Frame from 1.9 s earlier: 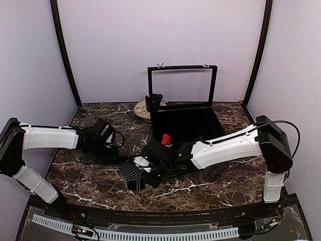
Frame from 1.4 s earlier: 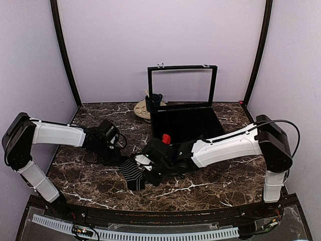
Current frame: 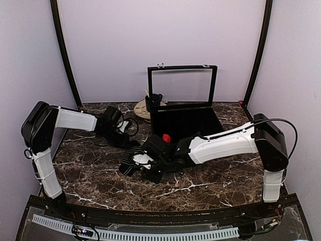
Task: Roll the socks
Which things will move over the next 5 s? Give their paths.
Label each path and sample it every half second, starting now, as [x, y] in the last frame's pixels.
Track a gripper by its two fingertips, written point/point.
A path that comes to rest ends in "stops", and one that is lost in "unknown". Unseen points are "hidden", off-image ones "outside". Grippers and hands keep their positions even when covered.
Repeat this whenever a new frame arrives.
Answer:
robot's left gripper: [128, 147]/[130, 147] [115, 150]/[122, 150] [105, 155]/[112, 153] [102, 155]/[109, 153] [101, 155]/[108, 153] [100, 156]/[107, 154] [100, 160]/[106, 159] [108, 164]/[114, 164] [113, 168]/[119, 168] [120, 171]/[125, 173] [122, 171]/[127, 173]
robot's right gripper: [143, 177]/[146, 170] [139, 178]/[141, 170] [128, 178]/[130, 170] [127, 183]/[128, 175] [129, 176]/[130, 172] [130, 175]/[130, 175] [122, 174]/[122, 174] [127, 178]/[127, 178] [126, 174]/[126, 174] [127, 174]/[127, 174] [130, 169]/[130, 169]

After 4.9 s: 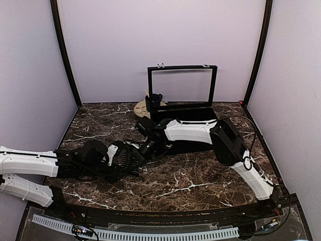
robot's right gripper: [129, 170]/[129, 170] [132, 169]/[132, 169] [132, 166]/[132, 166] [132, 166]/[132, 166] [132, 166]/[132, 166] [133, 166]/[133, 166] [133, 166]/[133, 166] [132, 166]/[134, 166] [133, 166]/[135, 165] [135, 164]/[137, 163] [137, 167]/[140, 164]

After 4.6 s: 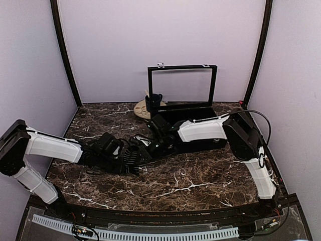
black striped socks: [131, 160] [131, 159] [131, 159] [130, 159] [131, 158] [130, 159] [130, 159] [130, 162] [130, 165] [131, 169] [132, 168]
robot's left gripper: [123, 169]/[126, 170] [123, 170]/[126, 170] [123, 170]/[126, 169] [124, 170]/[126, 170] [124, 170]/[126, 170] [124, 170]/[126, 170] [124, 170]/[126, 169] [119, 170]/[124, 169] [110, 171]/[116, 170] [113, 171]/[118, 170] [117, 175]/[122, 176]
robot's right gripper: [135, 164]/[138, 163] [137, 170]/[139, 166] [136, 177]/[138, 171] [132, 176]/[133, 168] [132, 179]/[133, 171] [132, 174]/[132, 168] [133, 172]/[134, 171] [132, 175]/[132, 174] [131, 177]/[131, 177] [129, 178]/[129, 178] [132, 179]/[132, 179]

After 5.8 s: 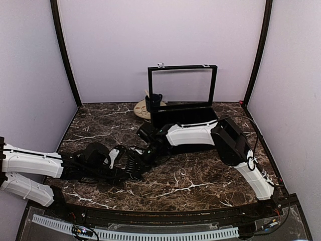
black striped socks: [133, 166] [133, 164] [133, 164] [133, 163] [133, 162] [134, 160] [135, 159] [138, 158] [142, 157] [144, 157] [146, 157]
robot's left gripper: [124, 176]/[128, 177] [129, 175]/[133, 177] [127, 176]/[131, 178] [128, 172]/[132, 174] [128, 172]/[132, 174] [130, 170]/[133, 171] [129, 170]/[131, 171] [130, 167]/[132, 167] [133, 165]/[136, 165] [137, 164]/[139, 164] [138, 163]/[140, 164]
robot's right gripper: [134, 175]/[134, 175] [134, 175]/[134, 175] [134, 175]/[134, 175] [134, 174]/[134, 174] [134, 174]/[134, 174] [135, 172]/[136, 172] [135, 170]/[137, 170] [135, 169]/[137, 170] [137, 167]/[140, 167] [143, 166]/[146, 165] [146, 163]/[149, 162]

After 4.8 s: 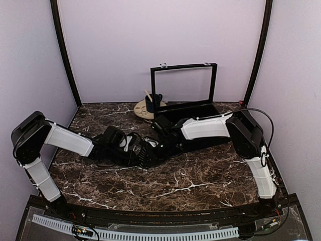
robot's right gripper: [145, 165]/[149, 165] [146, 157]/[150, 155] [153, 166]/[157, 162] [146, 175]/[149, 166] [146, 177]/[148, 166] [147, 173]/[149, 162] [147, 172]/[149, 159] [144, 174]/[146, 161] [144, 171]/[146, 159] [148, 168]/[150, 156] [147, 168]/[149, 156]

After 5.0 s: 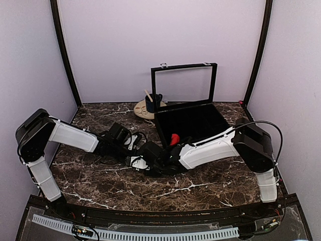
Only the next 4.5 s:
black striped socks: [143, 158] [144, 160] [146, 161] [147, 164] [149, 168] [155, 170] [158, 171] [160, 172] [163, 174] [166, 175]
robot's left gripper: [140, 165]/[143, 165] [139, 166]/[142, 166] [137, 166]/[142, 165] [126, 169]/[132, 169] [123, 167]/[129, 167] [133, 168]/[138, 170] [142, 175]/[145, 181] [149, 176]/[151, 183] [155, 179]/[155, 187] [156, 180]/[156, 188]
robot's right gripper: [147, 168]/[149, 156] [144, 169]/[144, 168] [145, 169]/[145, 169] [147, 171]/[147, 171] [150, 176]/[150, 176] [155, 177]/[155, 177] [157, 179]/[158, 179] [161, 183]/[161, 183] [163, 185]/[164, 185] [165, 186]/[165, 186]

